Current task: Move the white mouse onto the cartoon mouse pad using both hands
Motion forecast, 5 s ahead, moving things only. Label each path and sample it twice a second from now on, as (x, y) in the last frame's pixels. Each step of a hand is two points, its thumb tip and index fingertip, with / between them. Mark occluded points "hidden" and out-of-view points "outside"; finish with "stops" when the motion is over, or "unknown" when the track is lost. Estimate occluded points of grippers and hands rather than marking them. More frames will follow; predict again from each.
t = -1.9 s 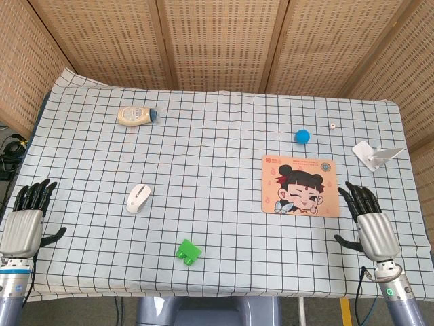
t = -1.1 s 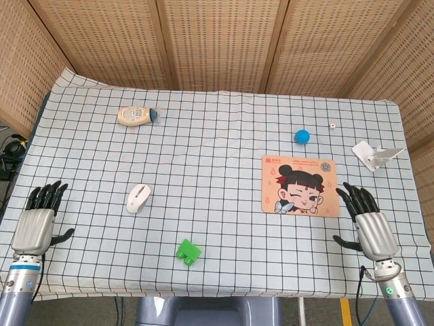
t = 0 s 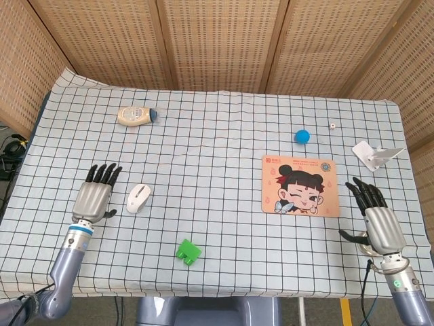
white computer mouse: (138, 198) (138, 198) (138, 198) (143, 195) (144, 194) (144, 194) (144, 195) (149, 192) (168, 184) (208, 190) (233, 203)
left robot hand: (115, 211)/(121, 167) (133, 211)/(142, 169) (142, 210)/(151, 169) (135, 207)/(143, 167) (134, 205)/(140, 166) (137, 206)/(142, 171) (144, 207)/(150, 179) (153, 204)/(158, 178) (171, 196)/(177, 169) (212, 201)/(220, 175) (235, 213)/(245, 187)
right robot hand: (340, 231)/(346, 183) (342, 230)/(349, 181) (343, 229)/(352, 180) (343, 229)/(350, 181) (341, 230)/(349, 181) (341, 230)/(349, 181) (342, 229)/(350, 180) (342, 229)/(351, 180) (345, 227)/(355, 178) (350, 225)/(362, 175) (352, 223)/(365, 174)

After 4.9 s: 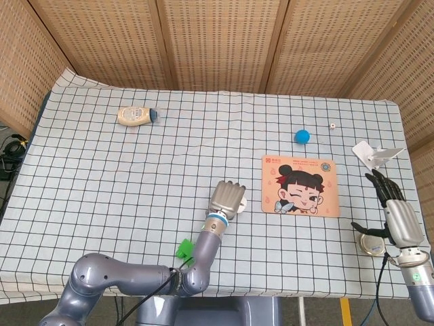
white computer mouse: (232, 203) (240, 205) (245, 206) (245, 206) (245, 206) (245, 206) (245, 206) (245, 206) (246, 206) (248, 204) (261, 194)
left robot hand: (235, 213)/(244, 187) (237, 216)/(248, 182) (215, 213)/(227, 172) (147, 209)/(152, 165) (87, 217)/(80, 172) (80, 215)/(69, 169) (79, 214)/(69, 168) (80, 214)/(70, 169) stops
right robot hand: (352, 223)/(366, 174) (351, 224)/(364, 175) (349, 225)/(361, 176) (342, 225)/(352, 176) (318, 222)/(323, 173) (259, 224)/(252, 183) (245, 222)/(236, 188) (245, 221)/(238, 188) (245, 219)/(239, 189) (247, 214)/(241, 191) (263, 204)/(254, 182)

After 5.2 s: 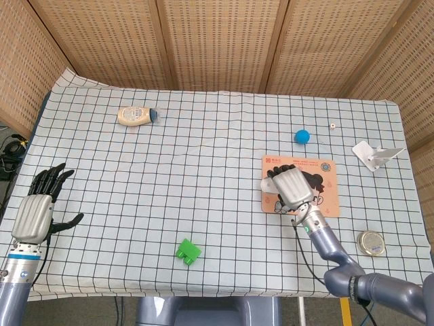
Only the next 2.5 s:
white computer mouse: (277, 185) (293, 184) (290, 190) (288, 189) (290, 187) (291, 187)
left robot hand: (83, 215)/(73, 170) (87, 217)/(80, 174) (89, 218)/(83, 175) stops
right robot hand: (279, 196)/(269, 173) (290, 195)/(280, 175) (283, 207)/(275, 187) (281, 206)/(271, 190) (281, 205)/(273, 187) (282, 206)/(267, 177)

